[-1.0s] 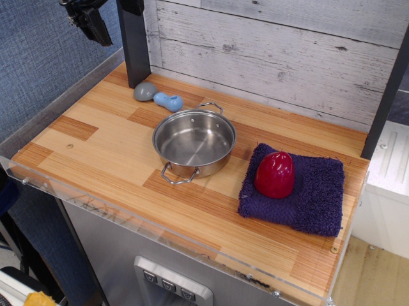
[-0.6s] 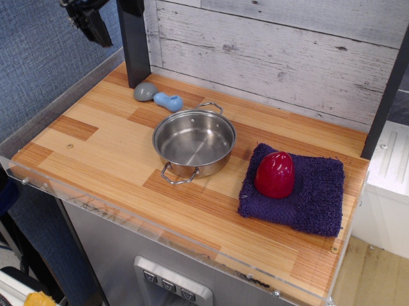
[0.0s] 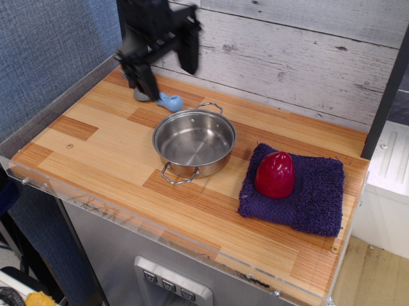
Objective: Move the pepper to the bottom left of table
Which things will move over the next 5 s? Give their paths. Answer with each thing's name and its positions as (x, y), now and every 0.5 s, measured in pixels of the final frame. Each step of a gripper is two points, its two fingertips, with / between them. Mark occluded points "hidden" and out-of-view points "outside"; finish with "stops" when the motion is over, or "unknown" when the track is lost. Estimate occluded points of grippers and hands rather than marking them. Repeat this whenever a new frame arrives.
red pepper: (275, 175) (275, 175) (275, 175) (269, 178) (273, 180) (275, 170) (288, 123) (212, 70) (134, 38) (92, 70) (69, 101)
black robot gripper: (155, 99)/(191, 73) (204, 136)/(250, 114) (230, 168)/(281, 152) (246, 184)/(298, 172) (252, 193)/(297, 184) (254, 184)/(300, 175) (263, 136)/(314, 129) (188, 86)/(237, 72) (113, 59)/(160, 38) (72, 87)/(114, 70) (50, 116)/(89, 101)

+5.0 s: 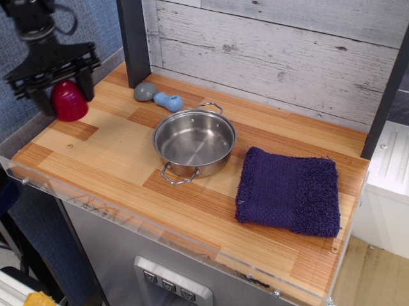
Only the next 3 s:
red pepper: (69, 101) (72, 130) (78, 143) stops
black robot gripper: (50, 116)/(89, 101) (54, 145)/(93, 130) (59, 160)/(100, 142) (55, 158)/(98, 140) (54, 135)/(97, 116) (56, 79)/(103, 57) (57, 54)/(105, 31)

